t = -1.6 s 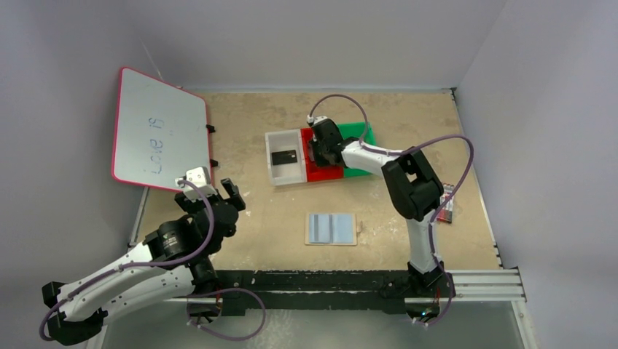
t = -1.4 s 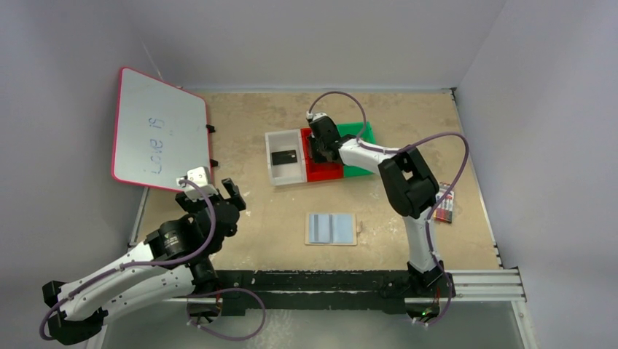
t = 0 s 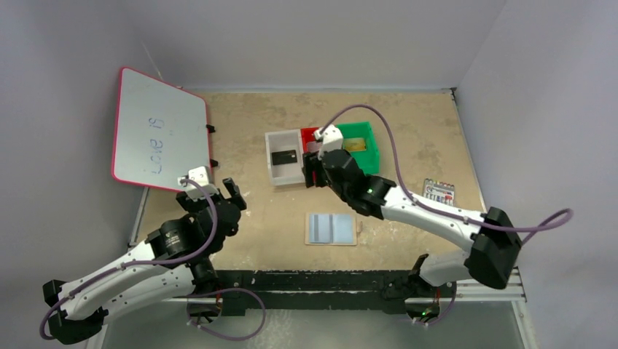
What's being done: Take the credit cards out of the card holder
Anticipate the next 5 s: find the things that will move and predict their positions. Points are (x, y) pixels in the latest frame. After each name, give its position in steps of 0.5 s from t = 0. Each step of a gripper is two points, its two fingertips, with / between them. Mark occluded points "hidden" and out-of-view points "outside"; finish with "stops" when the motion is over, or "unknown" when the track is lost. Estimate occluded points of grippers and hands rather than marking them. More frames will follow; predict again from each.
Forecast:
robot's left gripper: (210, 195)/(236, 186) (206, 195)/(232, 185) (207, 196)/(231, 186) (210, 197)/(235, 187) (211, 197)/(236, 187) (232, 198)/(256, 190) (285, 203)/(307, 200) (313, 215)/(330, 213) (322, 221)/(337, 219) (334, 218)/(347, 217) (345, 224)/(357, 223)
robot's right gripper: (304, 166)/(322, 159) (327, 201)/(348, 203) (311, 236)/(330, 234) (310, 233)/(325, 232) (315, 231)/(316, 231) (320, 224)/(320, 224) (321, 225)/(321, 225) (323, 228)/(323, 228) (326, 231)/(327, 231) (343, 223)/(348, 225) (362, 219)/(365, 221)

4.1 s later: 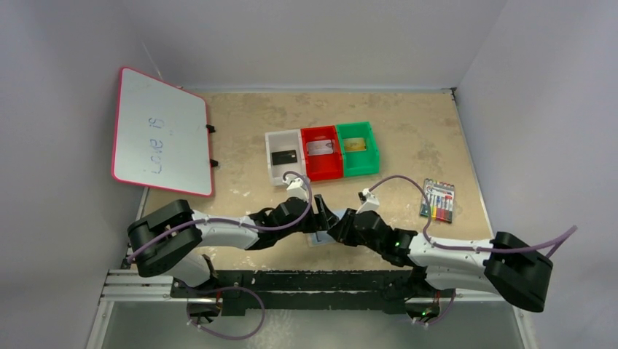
robot's left gripper: (323, 221)/(337, 219) (336, 219)/(350, 218) (345, 225)/(357, 223) (338, 212)/(352, 210) (304, 227)/(319, 225) (306, 228)/(321, 226) (311, 232)/(323, 231) (314, 232)/(319, 232) stops
robot's right gripper: (327, 230)/(332, 231) (347, 222)/(352, 224) (363, 218)/(367, 220) (354, 217)/(358, 219) (326, 223)/(329, 223) (325, 219)/(328, 220) (327, 225)/(330, 226) (327, 226)/(327, 226) (332, 225)/(332, 225) (337, 225)/(337, 225) (343, 224)/(343, 224)

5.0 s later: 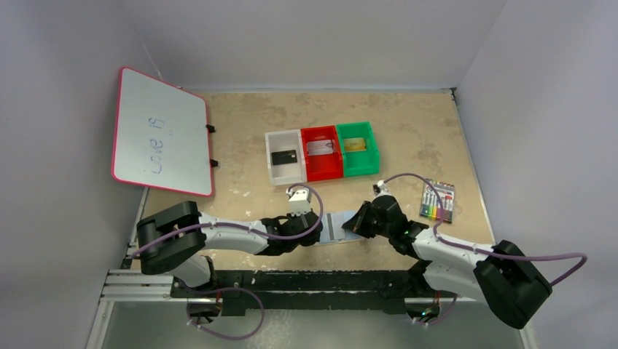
silver card with black stripe: (339, 226) (339, 226) (339, 226) (339, 226) (340, 226) (343, 224) (342, 225) (343, 223) (350, 212) (349, 202) (344, 191)
robot's left gripper: (318, 231)/(318, 231) (323, 225)/(328, 224) (327, 230)/(332, 230) (328, 231)/(330, 231) (329, 232)/(330, 232) (329, 232)/(330, 232) (331, 232)/(331, 232) (332, 232)/(332, 232) (321, 232)/(325, 232) (301, 217)/(319, 217) (252, 187)/(277, 183)
robot's right gripper: (343, 224)/(343, 224) (342, 224)/(342, 224) (342, 223)/(342, 223) (339, 224)/(343, 226) (340, 225)/(340, 225) (348, 220)/(348, 220) (343, 225)/(344, 226) (341, 222)/(341, 222) (350, 213)/(350, 213) (351, 201)/(351, 201) (348, 195)/(348, 195)

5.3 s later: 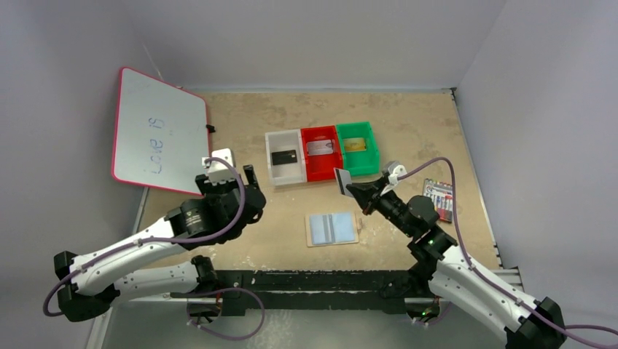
silver card with black stripe: (344, 182) hidden hidden hidden hidden hidden hidden hidden hidden (321, 148) (321, 148)
robot's left gripper: (225, 183)/(251, 177) (213, 192)/(240, 184) (215, 191)/(244, 184) (210, 189)/(237, 179) (213, 190)/(241, 181) (206, 192)/(233, 181) (206, 192)/(233, 181) (209, 192)/(236, 181) (210, 193)/(239, 184) (205, 193)/(234, 182) (201, 192)/(229, 180)
robot's right gripper: (349, 184)/(349, 184) (347, 163)/(347, 163) (331, 151)/(331, 151) (322, 148)/(322, 148) (322, 143)/(322, 143) (321, 141)/(321, 141) (320, 138)/(320, 136) (320, 145)/(321, 142) (319, 141)/(320, 138) (317, 144)/(317, 144) (318, 157)/(318, 157)

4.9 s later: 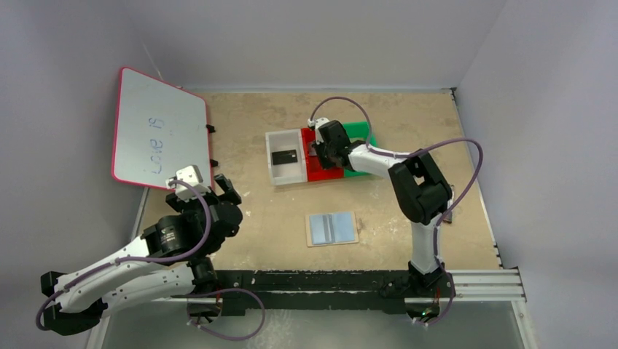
light blue card holder: (331, 229) (331, 229) (331, 229) (331, 229) (331, 229) (331, 229) hidden hidden hidden (320, 226) (319, 225)
silver card with black stripe: (331, 228) (331, 228) (331, 228) (331, 228) (331, 228) hidden hidden hidden hidden (320, 225) (319, 225)
robot's left gripper: (201, 192)/(229, 180) (202, 192)/(230, 181) (203, 192)/(232, 181) (203, 192)/(232, 181) (202, 192)/(231, 181) (201, 192)/(230, 180) (200, 192)/(229, 180) (204, 193)/(234, 182) (238, 201)/(265, 192) (285, 209)/(310, 206) (272, 210)/(291, 204)
robot's right gripper: (319, 158)/(319, 158) (317, 150)/(317, 150) (316, 150)/(316, 150) (316, 148)/(321, 146) (308, 206)/(321, 201) (309, 232)/(322, 228) (310, 229)/(312, 229) (309, 227)/(309, 227) (329, 221)/(329, 221) (340, 220)/(346, 222) (312, 224)/(317, 225)

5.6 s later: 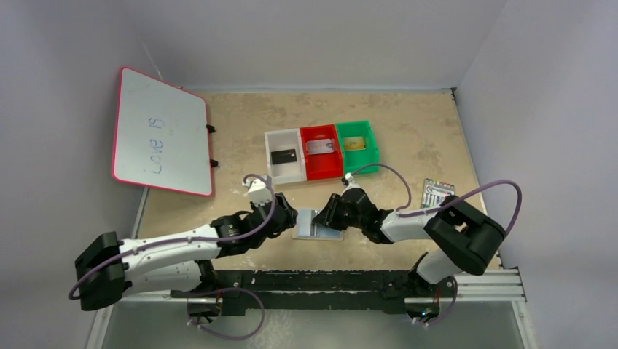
silver card with black stripe: (319, 224) (319, 224) (320, 224) (322, 224) (325, 225) (326, 225) (327, 224) stops
robot's left gripper: (284, 215)/(296, 212) (298, 223)/(308, 220) (301, 226)/(305, 225) (301, 228)/(301, 227) (299, 230)/(300, 230) (301, 220)/(310, 219) (306, 227)/(312, 226) stops
robot's right gripper: (312, 220)/(316, 221) (315, 221)/(317, 222) (316, 221)/(317, 222) (318, 220)/(318, 220) (322, 223)/(322, 223) (322, 224)/(322, 224) (323, 222)/(323, 222) (325, 221)/(325, 221) (321, 221)/(322, 222) (324, 221)/(324, 221) (332, 220)/(332, 220)

